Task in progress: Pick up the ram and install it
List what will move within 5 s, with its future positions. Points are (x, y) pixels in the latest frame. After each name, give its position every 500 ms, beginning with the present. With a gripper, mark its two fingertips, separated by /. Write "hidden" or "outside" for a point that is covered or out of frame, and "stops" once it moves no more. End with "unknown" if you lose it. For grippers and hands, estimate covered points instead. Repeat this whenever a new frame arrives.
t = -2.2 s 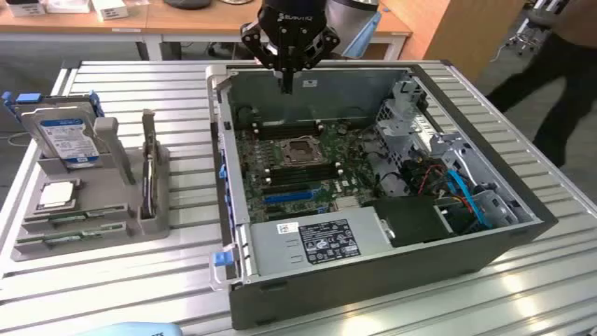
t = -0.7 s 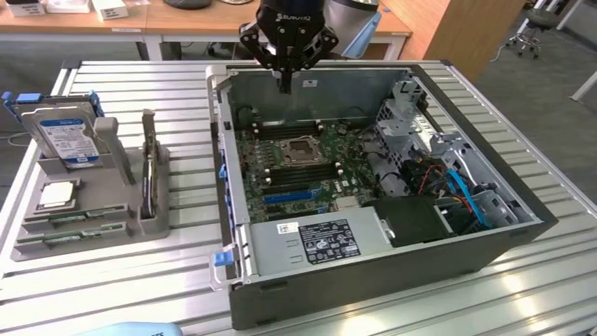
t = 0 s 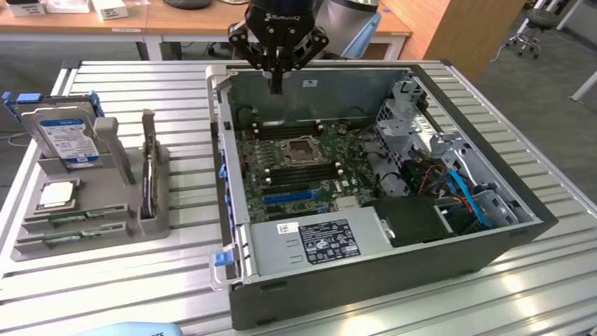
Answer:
gripper: (274, 91)/(274, 91) (268, 91)/(268, 91) (261, 91)/(261, 91) (253, 92)/(253, 92) (245, 92)/(244, 92) (235, 93)/(235, 93) (225, 94)/(225, 94) (215, 95)/(215, 95) (205, 95)/(205, 95) (196, 96)/(195, 96) (185, 97)/(185, 97)

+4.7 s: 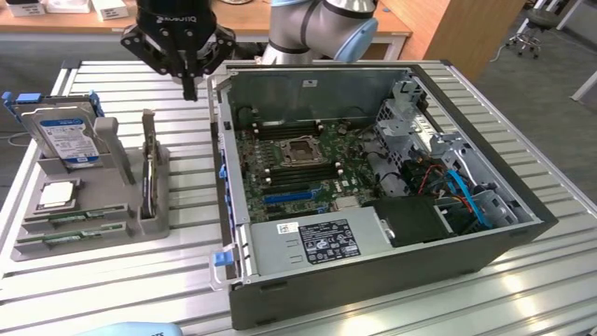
gripper: (191, 96)/(191, 96) (180, 97)/(180, 97) (170, 98)/(170, 98) (160, 99)/(159, 99) (149, 99)/(149, 99) (140, 100)/(140, 100) (130, 101)/(130, 101) (120, 102)/(120, 102) (111, 102)/(111, 102) (102, 103)/(102, 103) (93, 104)/(92, 104)

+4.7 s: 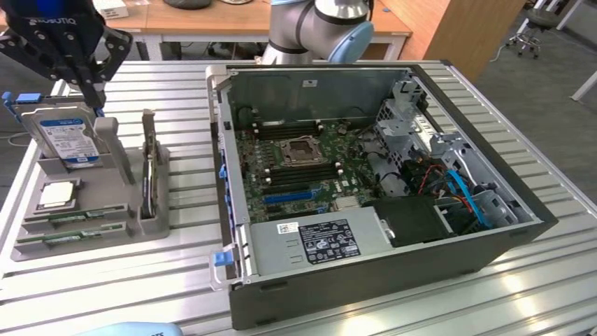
gripper: (98, 103)/(98, 103) (89, 104)/(89, 104) (79, 105)/(79, 105) (70, 106)/(70, 106) (61, 107)/(61, 107) (51, 107)/(51, 107) (44, 108)/(44, 108) (43, 108)/(43, 108) (43, 110)/(42, 110) (41, 114)/(41, 114) (39, 118)/(39, 118)

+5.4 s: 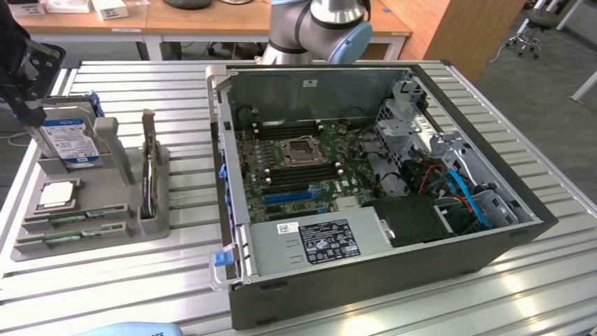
gripper: (38, 121)/(38, 121) (36, 125)/(36, 125) (35, 128)/(35, 128) (35, 128)/(35, 128) (35, 128)/(35, 128) (35, 128)/(35, 128) (40, 128)/(40, 128) (48, 127)/(48, 127) (56, 127)/(56, 127) stops

